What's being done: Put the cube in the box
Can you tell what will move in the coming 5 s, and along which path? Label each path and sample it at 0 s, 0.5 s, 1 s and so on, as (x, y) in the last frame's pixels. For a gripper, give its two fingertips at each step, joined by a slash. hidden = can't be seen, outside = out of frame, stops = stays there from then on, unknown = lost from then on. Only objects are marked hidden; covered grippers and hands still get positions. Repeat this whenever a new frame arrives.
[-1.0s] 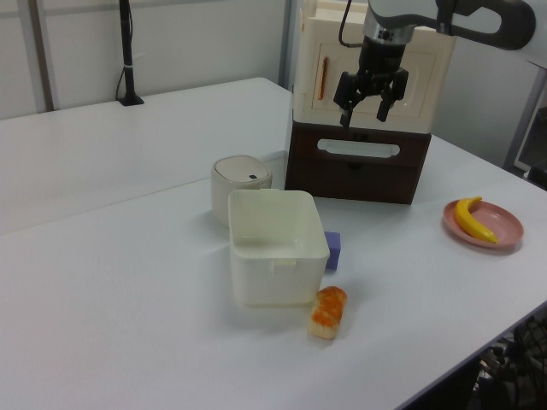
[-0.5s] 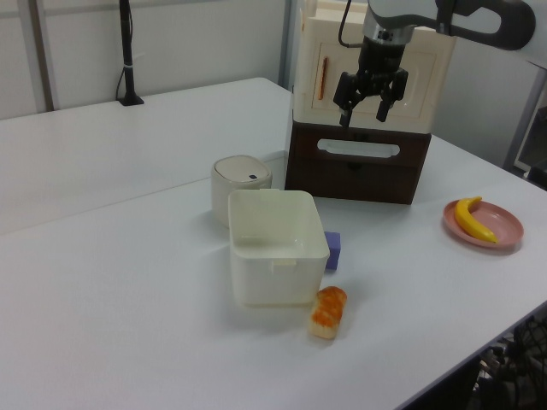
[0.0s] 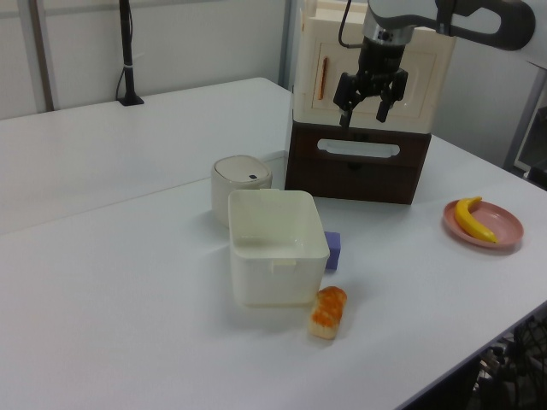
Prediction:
purple cube: (325, 250) (325, 250) (325, 250) (325, 250) (325, 250) (325, 250) (325, 250) (325, 250) (325, 250) (323, 248) (324, 227)
gripper: (379, 121)/(345, 126) (379, 138)/(362, 153) (364, 171)/(368, 190) (343, 192)/(349, 213) (333, 211)/(340, 232) (332, 215)/(340, 237) (330, 222)/(339, 244) (331, 231)/(341, 253) (331, 233)/(339, 255) (333, 240)/(337, 253) (334, 221)/(337, 235)

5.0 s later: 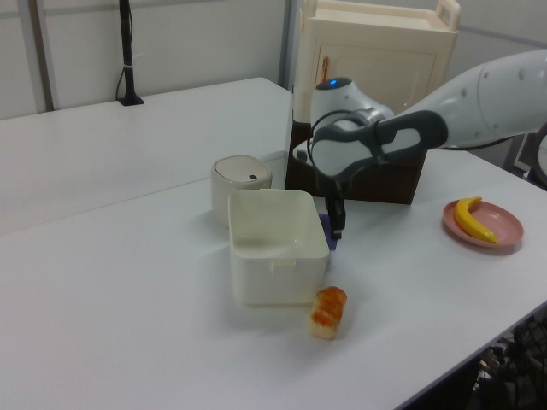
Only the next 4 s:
purple cube: (323, 231) (330, 185) (317, 170) (286, 184) (269, 229) (266, 252) stops
gripper: (333, 224)/(337, 238) (346, 178)/(345, 190) (332, 169)/(327, 180) (296, 180)/(292, 192) (291, 183)/(284, 203) (294, 179)/(280, 199) (341, 142)/(307, 148) (397, 106)/(359, 108) (385, 110)/(347, 113)

